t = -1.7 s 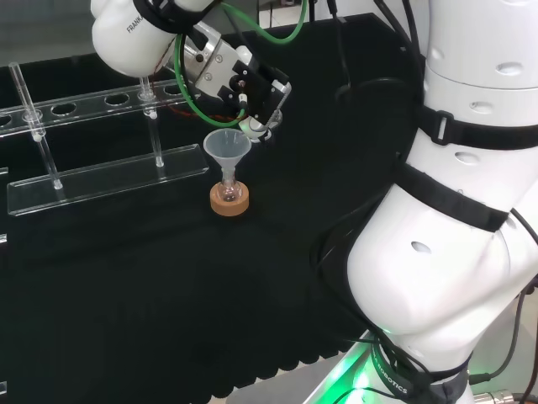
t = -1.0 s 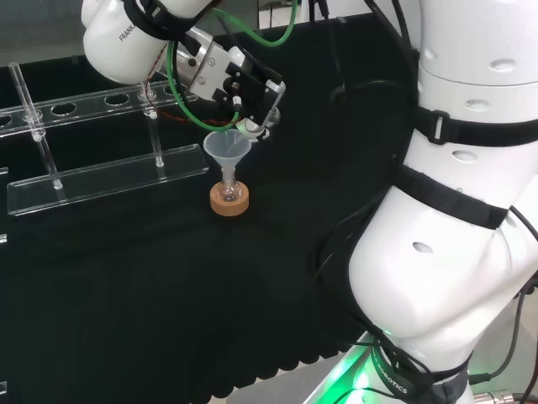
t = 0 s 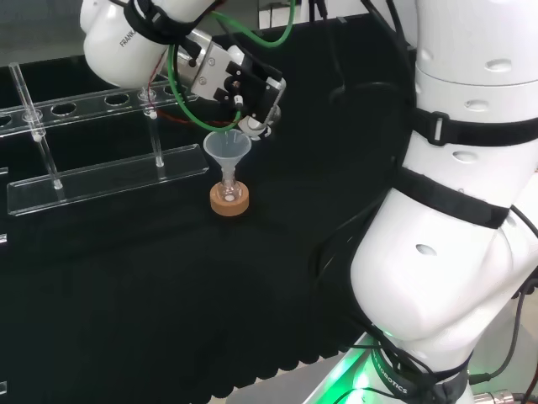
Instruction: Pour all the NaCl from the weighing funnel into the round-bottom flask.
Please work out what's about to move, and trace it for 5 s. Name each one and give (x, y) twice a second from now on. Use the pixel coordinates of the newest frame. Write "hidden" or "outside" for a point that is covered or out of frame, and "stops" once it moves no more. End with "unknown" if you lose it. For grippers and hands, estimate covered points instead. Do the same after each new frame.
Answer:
glass weighing funnel: (254, 123) (250, 122) (250, 123) (249, 122) (248, 121) (248, 120) (250, 120) (250, 118) (250, 118) (248, 117) (246, 114)
robot's hand: (274, 125) (269, 124) (270, 124) (268, 122) (265, 121) (266, 120) (267, 119) (267, 117) (267, 116) (266, 116) (261, 114)

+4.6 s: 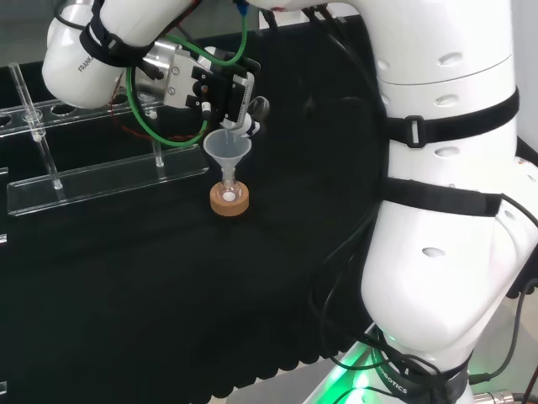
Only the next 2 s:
glass weighing funnel: (248, 117) (245, 114) (251, 110) (258, 105) (270, 103)
robot's hand: (265, 116) (261, 114) (266, 113) (276, 112) (285, 112)

